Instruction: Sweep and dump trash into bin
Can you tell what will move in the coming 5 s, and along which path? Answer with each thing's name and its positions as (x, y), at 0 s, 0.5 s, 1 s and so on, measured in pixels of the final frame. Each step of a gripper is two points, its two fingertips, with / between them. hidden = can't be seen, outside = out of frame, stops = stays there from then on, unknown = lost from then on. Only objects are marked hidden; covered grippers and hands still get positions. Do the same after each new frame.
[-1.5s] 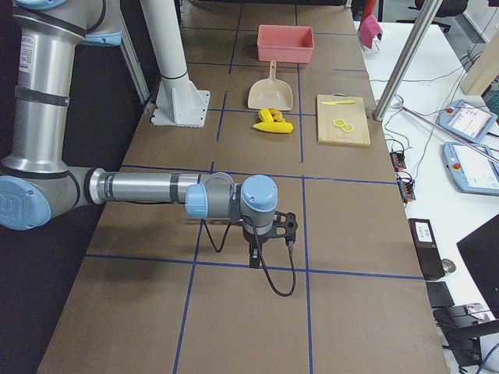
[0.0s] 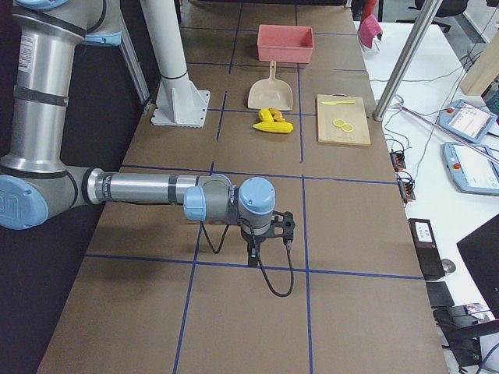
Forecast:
beige hand brush with black bristles: hidden hidden hidden (242, 217) (242, 217) (242, 217) (245, 208) (249, 194) (253, 180) (255, 163) (257, 149)
robot's left gripper: outside/(278, 2) (278, 3)/(276, 7) (283, 19)/(276, 22) (286, 35)/(275, 36) (284, 42)/(273, 42) (284, 45)/(273, 45) (287, 45)/(275, 46) (285, 50)/(271, 52) (284, 61)/(268, 61) (282, 69)/(266, 69) (281, 76)/(266, 76)
robot's right gripper: (254, 233)/(253, 260) (253, 218)/(255, 244) (241, 207)/(241, 231) (229, 202)/(229, 224) (226, 200)/(223, 221) (223, 206)/(220, 225) (223, 212)/(221, 222) (227, 200)/(227, 206) (232, 176)/(232, 182) (234, 158)/(234, 163) (237, 145)/(237, 150)

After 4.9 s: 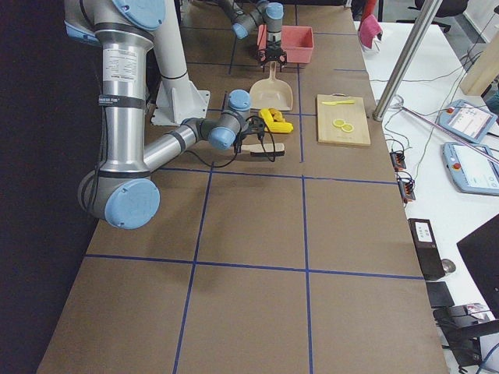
beige hand brush with black bristles: (257, 150) (256, 146) (254, 142) (253, 138) (255, 135) (258, 131) (260, 128) (262, 125) (264, 123) (265, 119) (267, 123)
beige dustpan: (271, 91) (272, 91) (273, 92) (274, 92) (274, 95) (274, 98) (273, 103) (273, 109) (273, 112) (273, 112) (276, 106)
yellow corn cob: (274, 127) (274, 127) (274, 127) (274, 127) (276, 126) (278, 124) (278, 122) (276, 119) (275, 117) (277, 115) (280, 109)
yellow oval toy food: (265, 116) (265, 116) (265, 116) (265, 116) (264, 117) (263, 118) (262, 117) (262, 114) (263, 111) (264, 109) (267, 102)
tan ginger piece: (277, 115) (277, 115) (277, 115) (277, 115) (277, 116) (278, 118) (279, 116) (280, 112) (279, 112) (279, 111) (281, 105)
robot's left gripper: (281, 74)/(266, 74) (280, 77)/(266, 77) (279, 79)/(271, 79) (283, 78)/(277, 78) (283, 79)/(278, 80) (282, 84)/(276, 84) (279, 89)/(273, 90) (277, 94)/(271, 95) (277, 97)/(271, 98) stops
robot's right gripper: (237, 147)/(237, 152) (234, 140)/(234, 145) (233, 137)/(233, 142) (235, 135)/(235, 140) (239, 134)/(239, 138) (241, 133)/(241, 137) (245, 127)/(245, 131) (246, 123)/(246, 127) (246, 119)/(246, 123) stops

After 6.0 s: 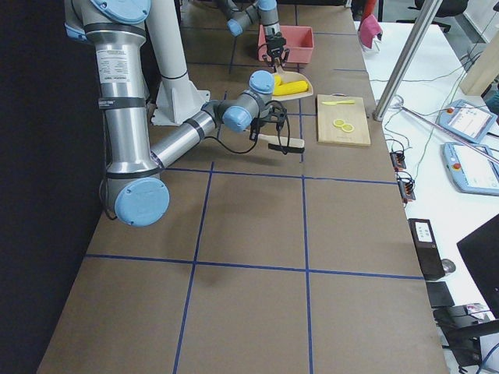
beige hand brush with black bristles: (276, 142) (274, 157) (271, 172) (270, 176) (269, 180) stops
beige dustpan: (289, 83) (294, 52) (299, 22) (299, 17) (299, 12) (299, 8) (299, 8) (297, 17) (294, 32) (291, 47) (285, 61)
yellow corn cob: (289, 88) (295, 57) (301, 28) (298, 34) (295, 41) (293, 45) hidden hidden hidden hidden hidden
yellow oval toy food: (275, 80) (281, 51) (286, 23) (288, 17) (289, 11) (289, 12) (284, 30) (282, 39) stops
tan ginger piece: (288, 84) (294, 54) (300, 25) (302, 19) (304, 13) (305, 9) hidden hidden hidden hidden hidden
robot's left gripper: (283, 74)/(277, 76) (294, 42)/(288, 44) (298, 16)/(292, 17) (299, 4)/(294, 6) outside outside outside outside (307, 7)/(301, 8) (302, 27)/(296, 27) (285, 58)/(279, 58)
robot's right gripper: (255, 135)/(254, 140) (253, 151)/(252, 157) (250, 168)/(250, 173) (247, 177)/(247, 183) stops

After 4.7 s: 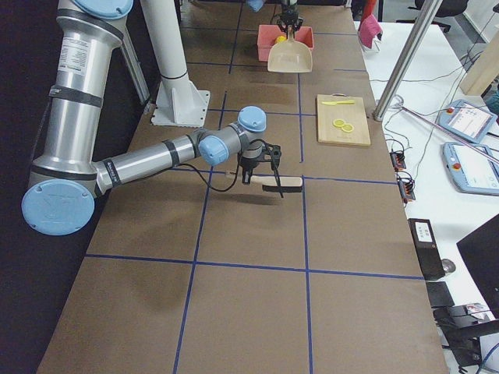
beige hand brush with black bristles: (268, 182) (268, 183) (268, 185) (268, 185) (269, 184) (269, 185) (268, 187) (265, 193) (261, 200) (257, 205) (253, 206)
beige dustpan: (290, 55) (281, 68) (272, 81) (265, 91) stops
robot's left gripper: (295, 42)/(289, 42) (277, 67)/(271, 68) (272, 73)/(267, 73) (271, 76)/(266, 76) (273, 76)/(267, 76) (276, 74)/(265, 75) (280, 61)/(265, 63) (287, 32)/(272, 37) (288, 20)/(275, 25) stops
robot's right gripper: (247, 178)/(247, 183) (248, 180)/(247, 186) (247, 182)/(247, 187) (248, 180)/(247, 186) (248, 180)/(247, 185) (248, 180)/(247, 186) (248, 182)/(247, 188) (243, 192)/(242, 198) (242, 202)/(241, 208) (235, 201)/(234, 206) (232, 201)/(232, 207)

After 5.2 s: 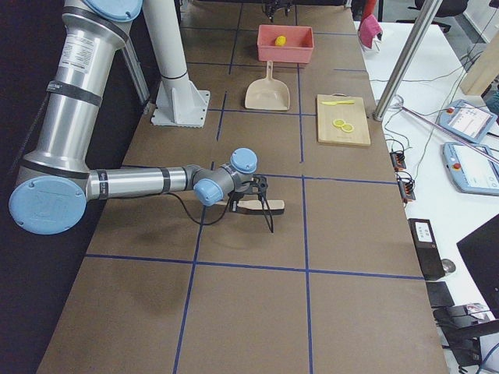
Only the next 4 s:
robot's left gripper: (288, 20)/(274, 25) (288, 19)/(274, 25) (287, 12)/(275, 18) (286, 2)/(278, 8) (282, 0)/(278, 6) outside/(278, 5) outside/(274, 6) stops
robot's right gripper: (232, 201)/(232, 208) (236, 186)/(235, 205) (247, 178)/(244, 200) (247, 192)/(244, 216) (243, 219)/(243, 245) (238, 231)/(239, 258) (240, 232)/(242, 259) stops

